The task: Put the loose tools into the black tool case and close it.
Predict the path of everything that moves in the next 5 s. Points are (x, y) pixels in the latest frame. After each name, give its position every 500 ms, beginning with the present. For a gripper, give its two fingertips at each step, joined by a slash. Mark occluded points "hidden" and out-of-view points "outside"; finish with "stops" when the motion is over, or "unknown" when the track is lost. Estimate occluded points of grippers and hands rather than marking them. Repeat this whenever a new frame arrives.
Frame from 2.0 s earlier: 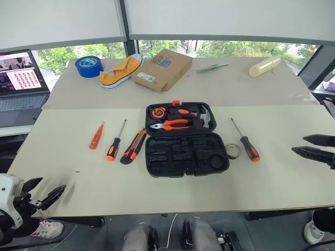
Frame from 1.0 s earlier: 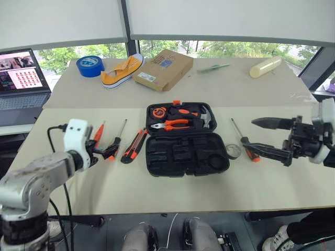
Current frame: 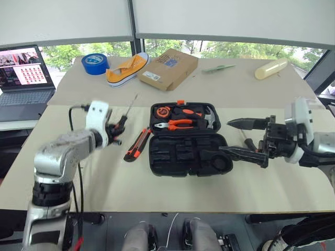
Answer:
black and orange screwdriver: (123, 119) (180, 133) (179, 140) stops
black and orange screwdriver: (251, 145) (250, 144) (251, 144) (253, 145) (253, 146) (254, 146) (253, 146) (253, 146) (255, 137) (262, 114) (198, 140)
left gripper: (119, 126)/(125, 128) (163, 133)/(167, 140) (167, 137)/(169, 143) (173, 137)/(175, 144) (177, 135)/(178, 139) (177, 137)/(178, 141) (172, 132)/(172, 145) (168, 131)/(167, 156) (169, 131)/(170, 156) (166, 129)/(167, 156) (150, 140)/(149, 167)
right gripper: (227, 123)/(218, 149) (251, 132)/(239, 152) (259, 131)/(243, 151) (257, 128)/(241, 147) (255, 130)/(239, 149) (259, 134)/(242, 152) (279, 152)/(260, 165) (290, 164)/(267, 168) (270, 145)/(252, 149) (273, 128)/(265, 132) (219, 135)/(218, 146)

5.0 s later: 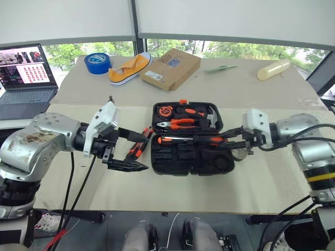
black and orange screwdriver: (198, 140) (200, 145) (198, 145) (198, 145) (198, 145) (196, 146) (200, 146) stops
orange voltage tester pen: (103, 133) (102, 133) (101, 133) (101, 133) (101, 133) (99, 134) (104, 131) (102, 132) (102, 131) (116, 129) (170, 136)
left gripper: (150, 140)/(149, 167) (149, 138)/(149, 164) (148, 136)/(149, 163) (148, 136)/(148, 163) (147, 137)/(148, 163) (86, 154)/(102, 167) (69, 151)/(86, 161) (95, 130)/(100, 133) (100, 129)/(107, 134) (110, 129)/(115, 133) (160, 133)/(162, 140)
right gripper: (219, 135)/(218, 146) (219, 139)/(218, 149) (208, 125)/(209, 146) (201, 132)/(200, 144) (197, 140)/(198, 144) (209, 122)/(210, 136) (201, 125)/(203, 151) (195, 128)/(195, 156) (197, 129)/(194, 158) (210, 131)/(204, 158) (223, 145)/(215, 169)

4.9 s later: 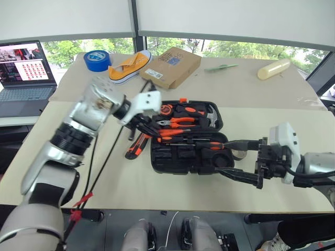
orange voltage tester pen: (169, 133) (174, 147) (176, 150) stops
left gripper: (158, 130)/(160, 136) (168, 144)/(170, 150) (171, 146)/(172, 154) (171, 143)/(172, 153) (168, 140)/(169, 144) (176, 145)/(175, 148) (176, 147)/(175, 150) (147, 141)/(148, 147) (102, 144)/(115, 158) (123, 145)/(134, 154) (135, 145)/(144, 151)
right gripper: (222, 145)/(215, 169) (225, 145)/(215, 168) (225, 142)/(214, 165) (225, 141)/(214, 163) (224, 140)/(212, 162) (224, 139)/(212, 161) (224, 139)/(213, 161) (221, 137)/(212, 160) (213, 136)/(208, 159) (210, 139)/(205, 164) (211, 141)/(205, 165)

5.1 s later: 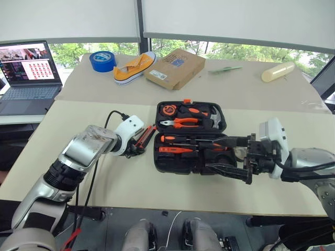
orange and black utility knife: (142, 141) (120, 126) (146, 133) (166, 148) (185, 163) (186, 164) (188, 164) (189, 164) (190, 164) (188, 164) (187, 164)
left gripper: (137, 145)/(144, 151) (111, 130)/(118, 137) (137, 133)/(141, 144) (155, 147)/(158, 157) (173, 160)/(174, 169) (179, 156)/(178, 160) (183, 159)/(182, 162) (186, 162)/(185, 165) (194, 161)/(192, 164) (186, 149)/(185, 157) (162, 131)/(162, 155)
right gripper: (211, 141)/(205, 165) (219, 141)/(211, 165) (221, 142)/(212, 166) (222, 144)/(212, 167) (223, 145)/(212, 167) (222, 146)/(211, 168) (223, 147)/(211, 169) (225, 148)/(213, 168) (226, 149)/(213, 169) (241, 154)/(228, 173) (286, 164)/(274, 183)

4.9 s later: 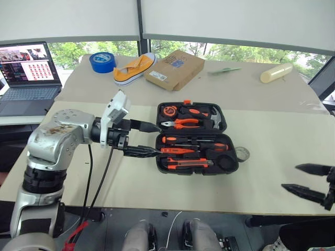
black and orange screwdriver: (184, 140) (185, 140) (185, 140) (184, 140) (184, 140) (185, 140) (185, 140) (185, 140) (185, 144) (185, 148) (182, 162)
black and orange screwdriver: (203, 146) (204, 146) (204, 146) (202, 146) (203, 146) (204, 146) (204, 146) (204, 146) (204, 151) (205, 156) (203, 171)
orange voltage tester pen: (178, 151) (179, 151) (179, 151) (178, 151) (178, 151) (178, 151) (178, 151) (178, 151) (178, 155) (178, 159) (174, 175)
orange and black utility knife: (187, 164) (187, 164) (188, 164) (186, 164) (187, 164) (187, 164) (187, 164) (187, 164) (186, 168) (186, 174) (182, 191)
small electrical tape roll: (241, 154) (243, 155) (251, 155) (245, 153) (227, 160) (226, 162) (227, 163) (227, 163) (227, 168) (228, 174) (227, 192)
black tool case: (195, 139) (195, 139) (196, 139) (194, 139) (195, 139) (195, 139) (195, 139) (195, 139) (195, 143) (196, 147) (193, 162)
left gripper: (162, 130)/(162, 153) (161, 136)/(161, 164) (161, 137)/(160, 166) (162, 138)/(162, 167) (165, 137)/(164, 166) (165, 136)/(164, 165) (165, 136)/(164, 165) (144, 139)/(147, 151) (145, 145)/(147, 151) (152, 153)/(152, 156) (148, 171)/(147, 174)
right gripper: (295, 167)/(281, 185) (250, 152)/(247, 175) (253, 155)/(249, 167) (244, 156)/(239, 161) (225, 162)/(220, 170) (222, 162)/(222, 183) (225, 154)/(224, 179) (245, 138)/(241, 147) (244, 143)/(242, 147) (238, 152)/(237, 155) (236, 170)/(237, 173)

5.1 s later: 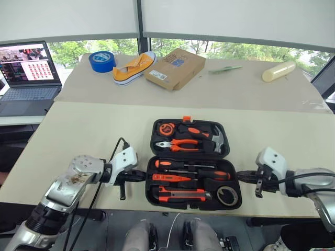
black and orange screwdriver: (181, 165) (181, 165) (181, 165) (179, 165) (179, 161) (180, 148) (181, 141) (178, 146) (176, 147) hidden hidden
black and orange screwdriver: (203, 174) (203, 175) (203, 175) (201, 175) (200, 171) (201, 155) (201, 147) (198, 154) (196, 157) hidden hidden
orange voltage tester pen: (173, 178) (172, 179) (172, 179) (171, 178) (171, 174) (173, 159) (175, 152) (171, 156) (167, 158) hidden hidden
orange and black utility knife: (182, 195) (181, 196) (181, 196) (180, 195) (179, 190) (181, 173) (184, 165) (177, 170) (173, 172) hidden hidden
small electrical tape roll: (227, 196) (226, 198) (226, 198) (225, 197) (224, 193) (223, 174) (224, 164) (219, 173) (214, 177) hidden hidden
black tool case: (192, 165) (192, 166) (192, 166) (190, 165) (190, 160) (191, 140) (194, 130) (193, 139) (189, 145) (189, 161) (193, 163)
left gripper: (147, 175)/(146, 178) (139, 158)/(139, 160) (157, 127)/(159, 130) (157, 131)/(161, 136) (154, 126)/(154, 130) (154, 112)/(154, 115) (154, 105)/(155, 108) (150, 113)/(151, 117) (147, 121)/(149, 124) (109, 147)/(124, 162) (121, 124)/(128, 136)
right gripper: (236, 174)/(237, 177) (243, 157)/(242, 159) (243, 125)/(227, 131) (229, 133)/(222, 137) (227, 129)/(224, 133) (230, 112)/(228, 116) (232, 104)/(230, 107) (238, 120)/(236, 122) (236, 131)/(234, 134) (246, 190)/(237, 210) (229, 206)/(227, 213)

